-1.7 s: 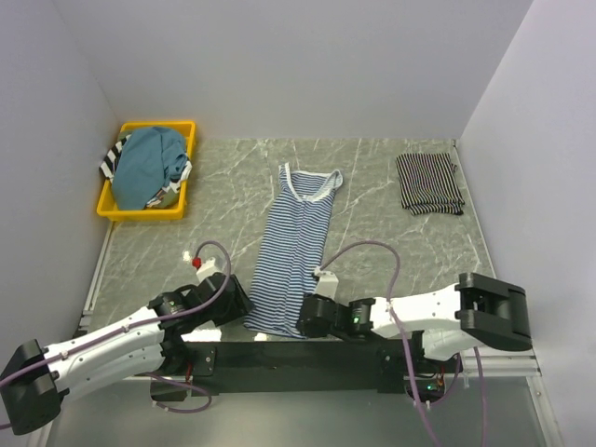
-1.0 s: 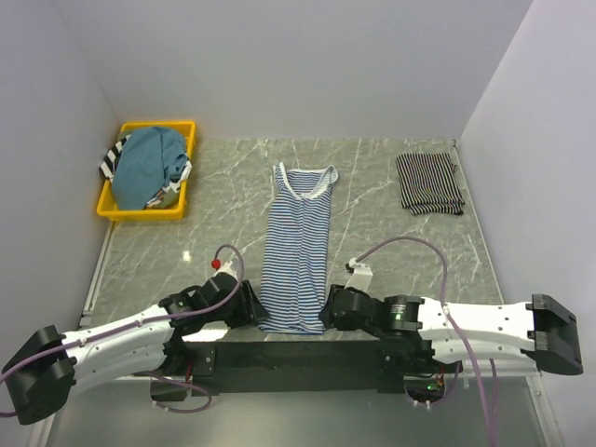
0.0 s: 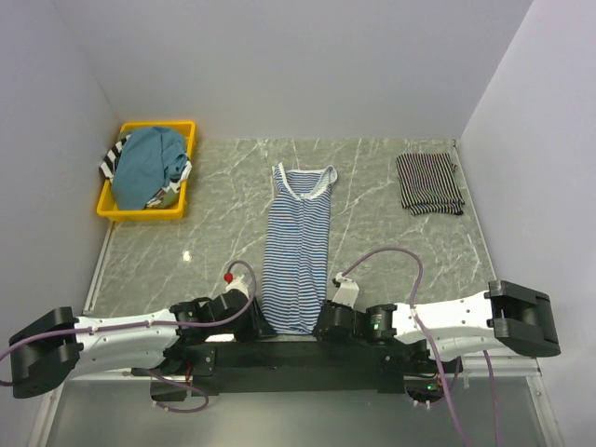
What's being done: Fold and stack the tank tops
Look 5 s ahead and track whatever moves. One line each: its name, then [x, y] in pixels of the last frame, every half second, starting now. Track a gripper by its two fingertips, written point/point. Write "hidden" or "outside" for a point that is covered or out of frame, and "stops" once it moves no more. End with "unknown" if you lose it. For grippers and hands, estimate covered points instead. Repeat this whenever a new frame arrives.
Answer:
blue and white striped tank top: [297, 253] [299, 256] [301, 258] [301, 241] [302, 232] [303, 231] [303, 232] [293, 236] [285, 239] stops
robot's left gripper: [270, 335]/[274, 333] [267, 338]/[267, 338] [269, 338]/[269, 338] [273, 265]/[273, 265] [281, 230]/[281, 230] [272, 225]/[286, 218] [282, 261]/[283, 260] [248, 263]/[252, 260] [247, 241]/[258, 234] [267, 264]/[274, 259] [265, 264]/[271, 259]
robot's right gripper: [313, 332]/[319, 332] [319, 337]/[319, 337] [320, 341]/[320, 341] [323, 277]/[323, 277] [325, 238]/[325, 238] [318, 232]/[334, 234] [315, 258]/[328, 259] [274, 305]/[286, 302] [301, 202]/[315, 205] [306, 188]/[319, 192] [304, 187]/[317, 192]

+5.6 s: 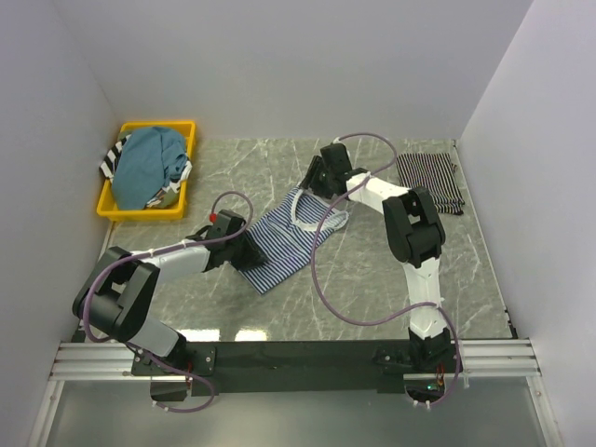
robot's left gripper: [261, 263]/[267, 259] [258, 264]/[264, 259] [256, 264]/[262, 259] [255, 264]/[261, 260] [254, 264]/[260, 260] [253, 265]/[258, 260] [252, 265]/[258, 260] [243, 257]/[255, 248] [213, 259]/[222, 249] [216, 260]/[225, 250] [218, 253]/[223, 247]
robot's right gripper: [301, 186]/[314, 192] [298, 177]/[308, 182] [299, 179]/[309, 185] [300, 182]/[311, 188] [301, 185]/[305, 188] [313, 193]/[313, 193] [319, 189]/[319, 189] [325, 180]/[336, 186] [255, 249]/[269, 247] [235, 288]/[249, 279] [235, 292]/[249, 282]

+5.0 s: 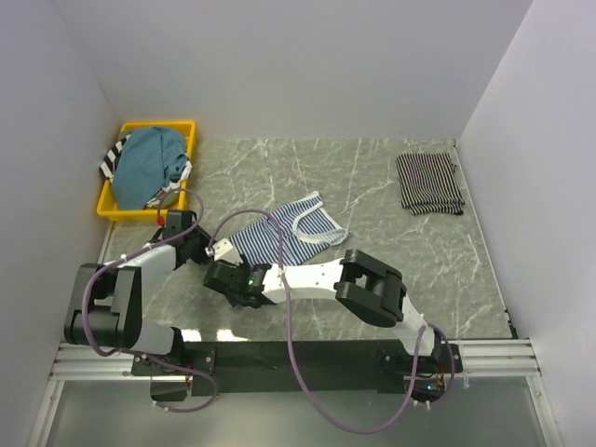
blue and white striped tank top: [277, 245] [272, 248] [260, 259] [274, 259] [287, 256] [300, 263] [302, 264] [303, 264] [302, 260] [293, 257] [290, 257]
robot's left gripper: [218, 253]/[223, 247] [212, 250]/[213, 249] [200, 231]/[200, 231] [253, 210]/[253, 210] [301, 219]/[302, 219] [319, 221]/[329, 217] [291, 208]/[299, 204] [284, 237]/[290, 236] [282, 248]/[292, 245] [275, 271]/[286, 263] [277, 246]/[281, 245]
robot's right gripper: [235, 292]/[249, 282] [236, 289]/[236, 289] [211, 279]/[211, 279] [258, 261]/[258, 261] [303, 267]/[303, 267] [326, 281]/[334, 283] [324, 272]/[337, 275] [318, 292]/[322, 292] [333, 275]/[338, 277] [306, 213]/[316, 216] [324, 230]/[338, 235]

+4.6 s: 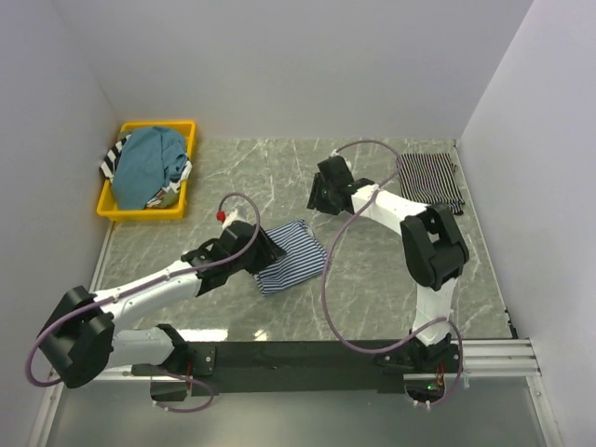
blue and white striped tank top: [290, 257] [290, 257] [290, 257] [290, 257] [287, 254] [291, 244] [325, 206] [371, 186] [404, 180] [417, 177] [427, 180]
black and white striped tank top: [429, 183] [429, 183] [429, 183] [429, 183] [429, 183] [429, 183] [429, 183] [429, 183] [433, 184] [438, 184] [446, 186]
robot's left gripper: [273, 260]/[285, 252] [273, 255]/[276, 254] [280, 264]/[284, 263] [286, 268]/[290, 267] [287, 270]/[290, 269] [280, 241]/[286, 240] [256, 226]/[263, 225] [251, 228]/[257, 227] [257, 230]/[263, 229] [258, 231]/[264, 230] [260, 233]/[266, 232]
robot's right gripper: [309, 206]/[321, 209] [316, 257]/[332, 263] [305, 274]/[320, 284] [296, 266]/[307, 280] [296, 266]/[301, 273] [304, 259]/[304, 259] [345, 200]/[345, 200] [394, 178]/[395, 178] [423, 165]/[424, 165] [440, 167]/[441, 167] [453, 172]/[454, 171]

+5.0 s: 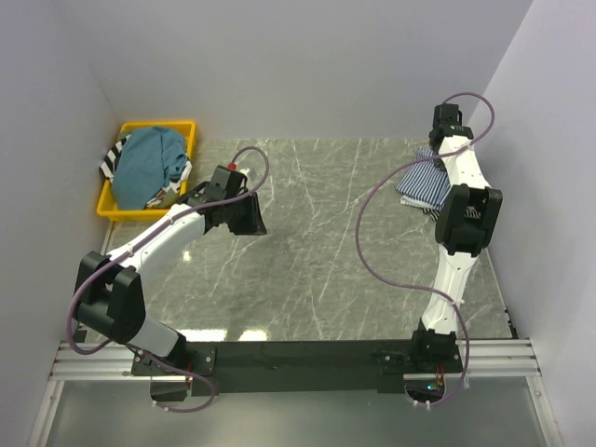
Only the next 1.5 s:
blue and white striped tank top: [427, 181] [437, 182] [443, 182] [443, 183]
robot's right gripper: [454, 172]/[455, 172] [466, 174]/[467, 174] [465, 173]/[487, 174] [440, 155]/[467, 158]

